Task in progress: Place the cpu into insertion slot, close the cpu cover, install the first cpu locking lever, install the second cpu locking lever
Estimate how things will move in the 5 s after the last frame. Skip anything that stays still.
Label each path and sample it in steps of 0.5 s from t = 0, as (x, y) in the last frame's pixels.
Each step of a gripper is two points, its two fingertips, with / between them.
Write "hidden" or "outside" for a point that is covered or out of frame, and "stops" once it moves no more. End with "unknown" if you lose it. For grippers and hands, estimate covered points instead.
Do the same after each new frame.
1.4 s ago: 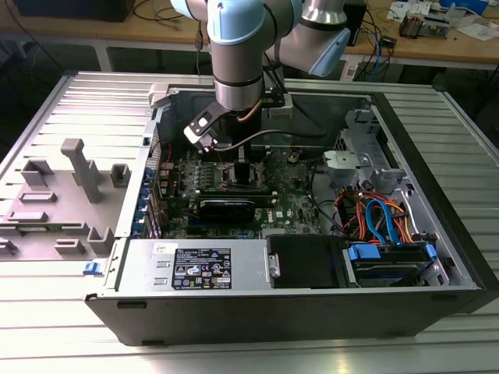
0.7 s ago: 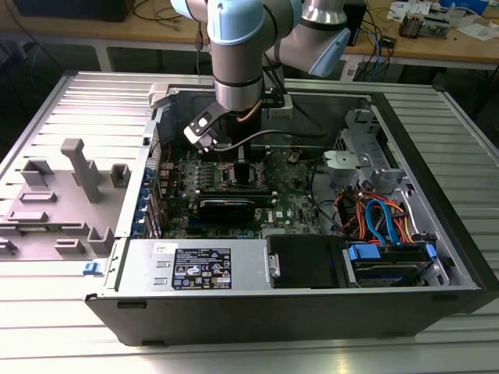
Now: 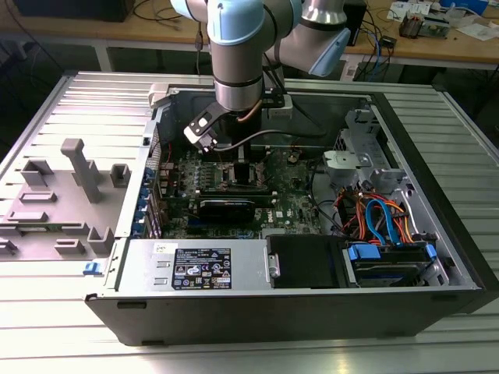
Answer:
gripper: (243, 185)/(242, 169) (243, 186)/(242, 168) (243, 186)/(242, 168) (243, 185)/(242, 168) (242, 186)/(242, 168) (242, 185)/(242, 167) (242, 182)/(242, 164) (242, 180)/(242, 163) (242, 178)/(242, 166) (242, 174)/(242, 171) (242, 173)/(242, 172)

